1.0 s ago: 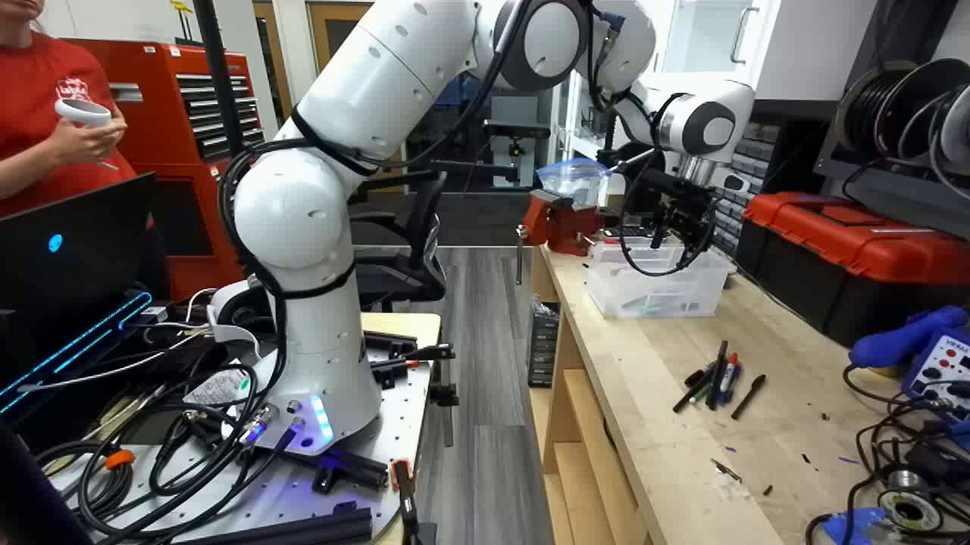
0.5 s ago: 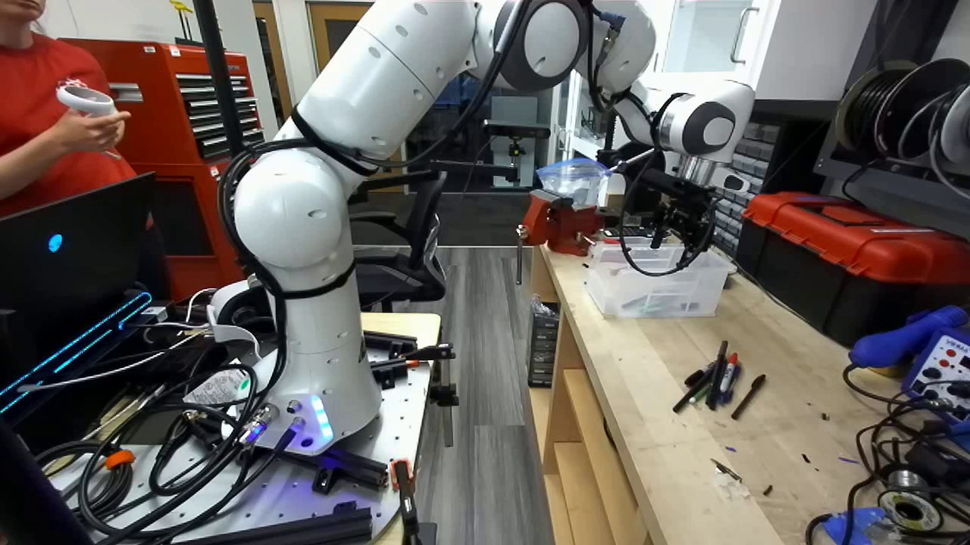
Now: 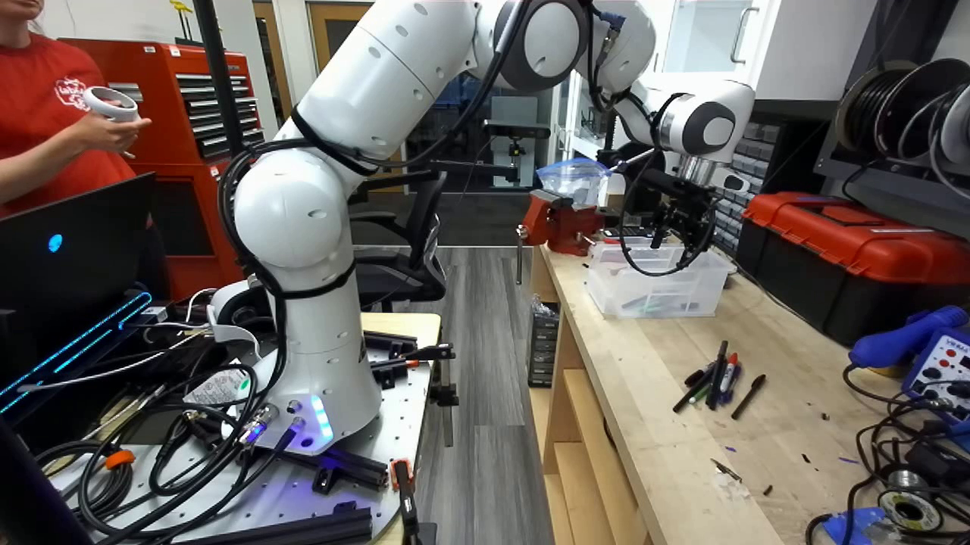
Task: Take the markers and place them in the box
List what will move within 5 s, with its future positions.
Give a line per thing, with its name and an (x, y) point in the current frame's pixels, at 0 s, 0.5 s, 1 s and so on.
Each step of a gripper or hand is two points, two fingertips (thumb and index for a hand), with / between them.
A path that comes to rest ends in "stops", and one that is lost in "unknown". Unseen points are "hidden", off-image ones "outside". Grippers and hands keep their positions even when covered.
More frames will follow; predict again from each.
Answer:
red-capped marker: (729, 374) (729, 374) (729, 374) (729, 374) (729, 374) (729, 374) (729, 374) (729, 374) (726, 373) (724, 371) (722, 351)
blue-capped marker: (731, 385) (731, 385) (731, 385) (731, 385) (731, 385) (731, 385) (731, 385) (730, 384) (729, 383) (724, 381) (720, 360)
black-capped marker: (702, 374) (702, 374) (702, 374) (702, 374) (702, 374) (702, 374) (702, 374) (704, 375) (713, 378) (715, 378) (715, 359)
human hand, holding controller on the left: (111, 107)/(150, 121) (71, 90)/(113, 102) (38, 103)/(82, 114) (19, 130)/(64, 137) (10, 156)/(55, 160) (12, 180)/(56, 179) (16, 198)/(59, 194) (17, 200)/(56, 197) (10, 190)/(51, 190) (12, 171)/(54, 173) (17, 151)/(58, 157)
gripper: (683, 266)/(656, 249) (686, 265)/(660, 249) (709, 268)/(679, 253) (736, 296)/(702, 278) (741, 328)/(698, 308) (755, 354)/(702, 334) (764, 379)/(707, 359) (749, 387)/(696, 368) (734, 386)/(703, 375) (726, 381)/(712, 376) (723, 364)/(710, 359)

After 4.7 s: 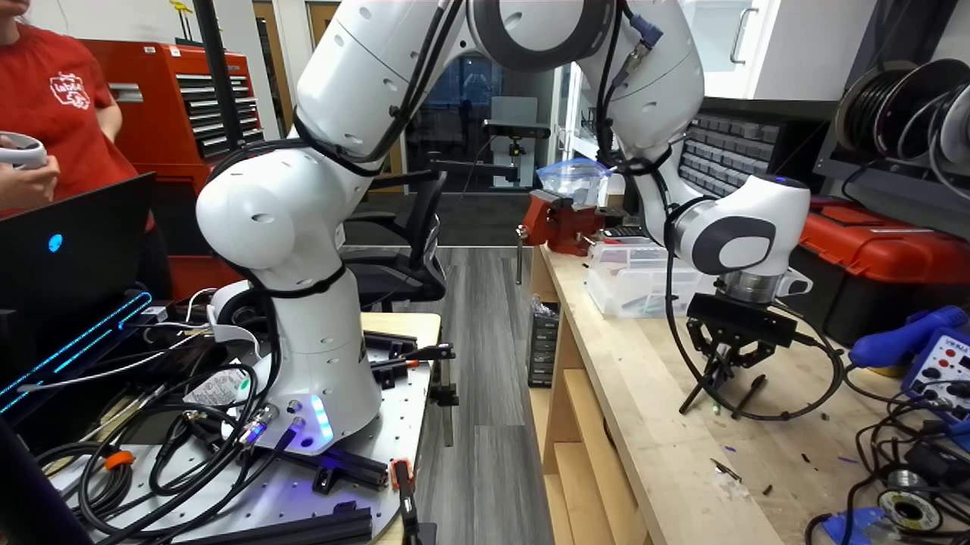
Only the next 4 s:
black pen: (696, 392) (680, 377) (672, 373) (665, 370) stops
red-capped marker: (723, 366) (722, 338) (726, 321) (731, 306) (733, 288) (721, 256) (709, 224) (699, 235) (692, 248)
blue-capped marker: (721, 375) (719, 346) (718, 328) (718, 311) (716, 292) (701, 260) (687, 227) (677, 235) (672, 248)
long dark marker: (718, 368) (717, 341) (720, 324) (723, 308) (724, 289) (710, 258) (696, 226) (686, 235) (680, 247)
black-capped marker: (715, 374) (715, 346) (717, 329) (719, 312) (718, 294) (704, 261) (690, 229) (680, 237) (674, 250)
human hand, holding controller on the left: (15, 156)/(56, 160) (18, 147)/(59, 153) (20, 125)/(60, 132) (22, 101)/(61, 110) (29, 80)/(66, 90) (61, 75)/(98, 85) (94, 70)/(129, 80) (117, 88)/(147, 99) (125, 97)/(155, 108)
gripper: (724, 377)/(709, 372) (727, 349)/(713, 343) (724, 345)/(711, 339) (723, 332)/(711, 326) (726, 298)/(714, 292) (714, 253)/(704, 249) (695, 230)/(687, 226) (682, 239)/(676, 236) (675, 252)/(670, 249)

